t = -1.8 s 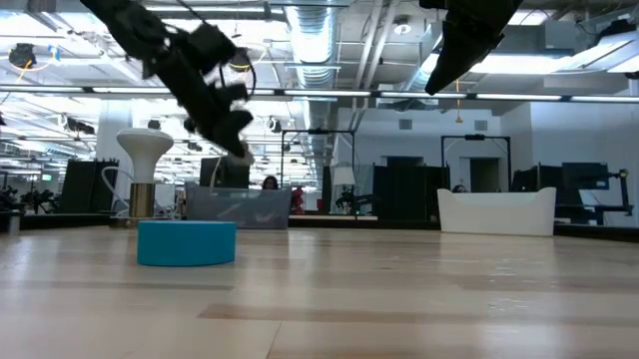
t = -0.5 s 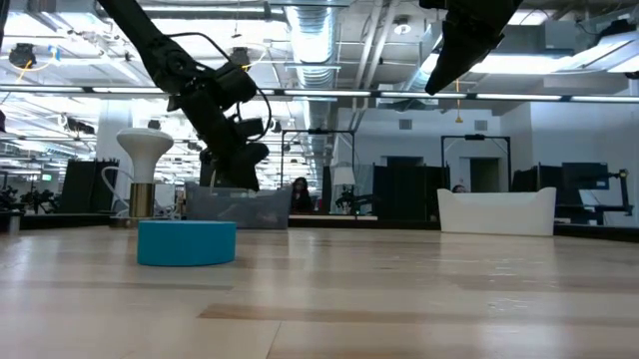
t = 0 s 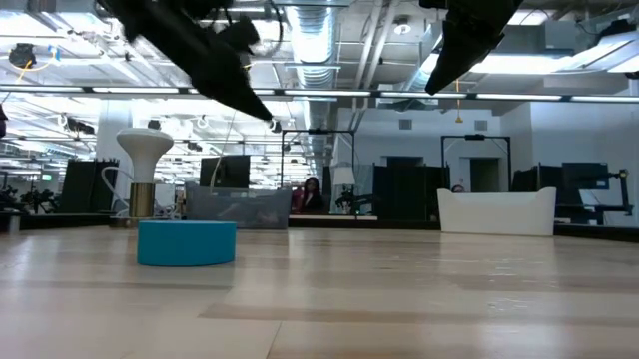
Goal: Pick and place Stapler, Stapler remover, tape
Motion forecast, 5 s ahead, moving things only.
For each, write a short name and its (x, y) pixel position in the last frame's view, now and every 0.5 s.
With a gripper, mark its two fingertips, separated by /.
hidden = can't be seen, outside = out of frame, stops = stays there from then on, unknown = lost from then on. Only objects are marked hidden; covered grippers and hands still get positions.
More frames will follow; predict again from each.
blue tape roll: (187, 243) (187, 243) (187, 243) (187, 243) (191, 243) (187, 232) (268, 167) (279, 104) (275, 75) stops
robot's left gripper: (272, 124)/(272, 124) (215, 113)/(204, 107) (207, 200)/(190, 194) (204, 211)/(188, 198) (203, 248)/(189, 237) (211, 250)/(205, 245) (280, 186)/(279, 185) (284, 94)/(284, 92) (283, 75)/(283, 74) (283, 78)/(283, 77) (284, 80)/(283, 79)
robot's right gripper: (427, 92)/(428, 93) (427, 92)/(428, 93) (427, 92)/(428, 93) (427, 92)/(428, 93) (427, 92)/(428, 93) (427, 92)/(428, 93) (416, 92)/(415, 95) (382, 103)/(382, 104) (370, 72)/(371, 75) (306, 68)/(312, 82) (265, 56)/(272, 71)

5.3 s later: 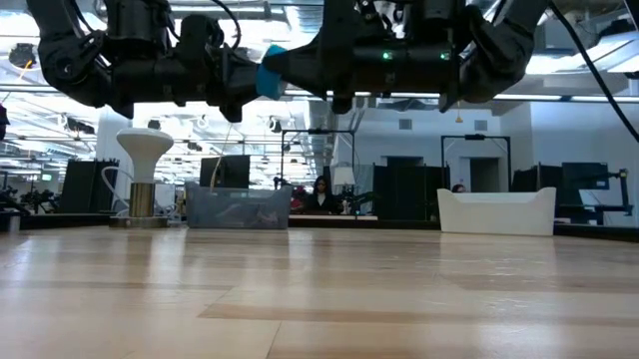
blue tape roll: (273, 73) (301, 102) (418, 120) (568, 119) hidden hidden hidden hidden hidden hidden hidden
robot's left gripper: (284, 81)/(283, 79) (283, 100)/(283, 94) (282, 104)/(282, 98) (282, 105)/(282, 99) (282, 106)/(282, 100) (282, 107)/(282, 100) (282, 107)/(282, 101) (282, 108)/(282, 102) (276, 72)/(275, 65) (248, 59)/(246, 54) (224, 45)/(224, 45)
robot's right gripper: (268, 65)/(269, 67) (278, 104)/(280, 106) (395, 119)/(396, 119) (597, 124)/(598, 127) outside outside outside outside outside (506, 36)/(506, 36) (478, 26)/(478, 26)

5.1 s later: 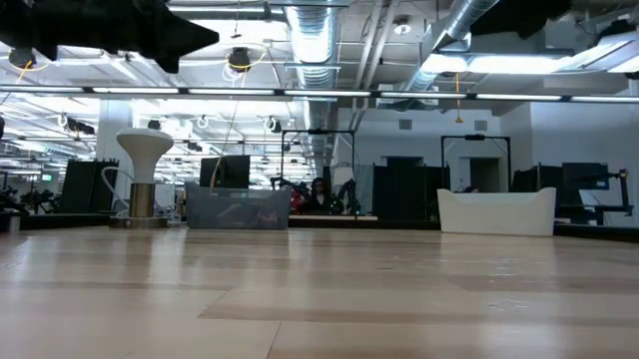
robot's left gripper: (221, 39)/(221, 39) (174, 11)/(174, 11) (152, 7)/(152, 7) (152, 12)/(152, 12) (151, 13)/(151, 13) (158, 58)/(158, 58) (160, 75)/(160, 75) stops
robot's right gripper: (472, 29)/(472, 29) (491, 45)/(491, 45) (511, 22)/(511, 22) (530, 15)/(530, 15) (529, 42)/(529, 42) (541, 61)/(541, 61) (554, 67)/(553, 67) (560, 60)/(560, 60) stops

